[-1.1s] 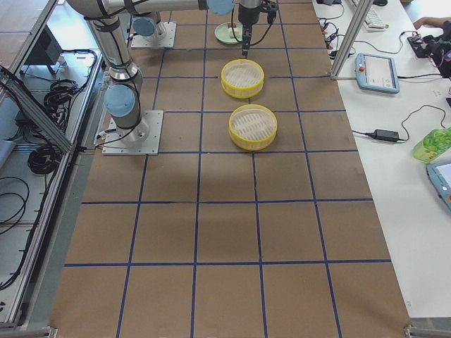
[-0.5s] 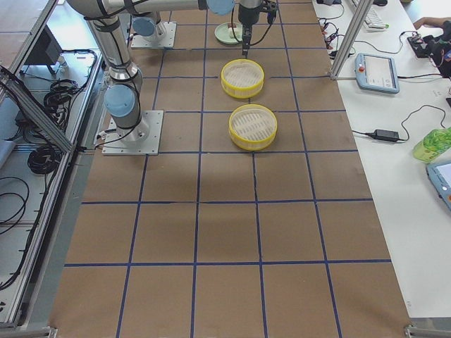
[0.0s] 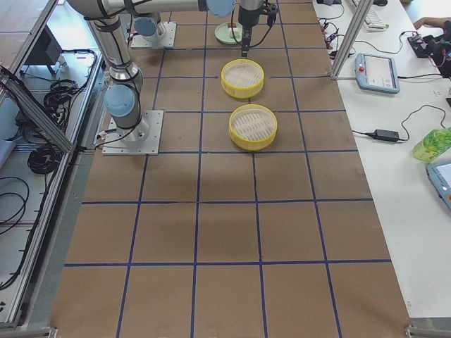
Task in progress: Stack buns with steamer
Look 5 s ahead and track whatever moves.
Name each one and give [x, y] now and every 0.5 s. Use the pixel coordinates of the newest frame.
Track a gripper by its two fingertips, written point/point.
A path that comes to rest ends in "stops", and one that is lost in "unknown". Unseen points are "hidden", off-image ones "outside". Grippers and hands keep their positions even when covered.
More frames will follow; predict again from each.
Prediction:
yellow steamer tray: [253, 127] [253, 127] [253, 127] [253, 127] [253, 127] [253, 127] [253, 127] [252, 113] [251, 94] [249, 78] [244, 72]
white bun: [238, 32] hidden hidden hidden [238, 34] [240, 43] [242, 53] hidden hidden hidden hidden
robot's left gripper: outside [232, 14]/[231, 21] [234, 26]/[233, 34] [235, 30]/[235, 33] [241, 26]/[241, 26] [247, 28]/[247, 28] [245, 46]/[245, 46] [242, 57]/[245, 60] [247, 41]/[250, 50] [245, 21]/[245, 30] [237, 16]/[236, 24]
robot's right gripper: [245, 43]/[244, 56] [245, 43]/[244, 57] [246, 46]/[244, 59] [248, 73]/[247, 88] [253, 121]/[254, 136] [256, 137]/[258, 150] [257, 144]/[257, 146] [258, 140]/[258, 141] [257, 118]/[257, 119] [252, 87]/[253, 88] [245, 84]/[246, 85]

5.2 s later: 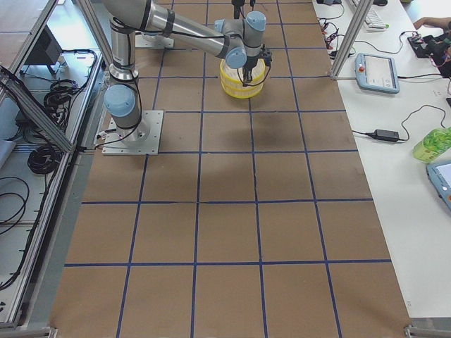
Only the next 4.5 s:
robot's left gripper: [235, 17]/[235, 26] [232, 19]/[232, 28] [231, 24]/[231, 25] [236, 20]/[236, 21] [243, 20]/[243, 20] [246, 39]/[246, 39] [248, 36]/[252, 40] [252, 5]/[252, 11] outside outside
robot's right gripper: [245, 84]/[245, 86] [244, 83]/[244, 84] [245, 82]/[245, 83] [245, 81]/[245, 84] [250, 65]/[251, 78] [243, 44]/[242, 58] [239, 41]/[238, 55] stops

